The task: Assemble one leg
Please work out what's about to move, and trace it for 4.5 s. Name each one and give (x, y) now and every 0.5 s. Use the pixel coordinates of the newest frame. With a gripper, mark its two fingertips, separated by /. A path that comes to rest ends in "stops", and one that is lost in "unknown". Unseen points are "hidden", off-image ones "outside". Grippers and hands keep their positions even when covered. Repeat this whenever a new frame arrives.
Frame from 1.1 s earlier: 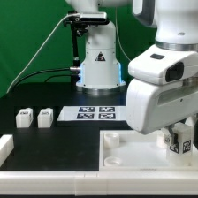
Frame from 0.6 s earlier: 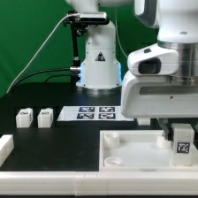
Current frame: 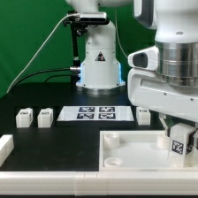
white table leg with tags: (181, 145) (181, 145) (181, 145) (181, 145) (181, 145) (182, 144) (180, 144) (170, 144) (165, 144) (165, 144)
white square tabletop: (148, 153) (148, 153) (148, 153) (148, 153) (148, 152) (148, 151) (145, 149) (134, 145) (133, 150) (133, 150)
gripper: (175, 138)/(191, 143) (167, 136)/outside (166, 139)/outside (171, 144)/(195, 132) (174, 143)/(190, 134) (175, 141)/(188, 136) (175, 138)/(193, 139) (165, 135)/(182, 142) (153, 132)/(177, 144) (149, 130)/(181, 147)

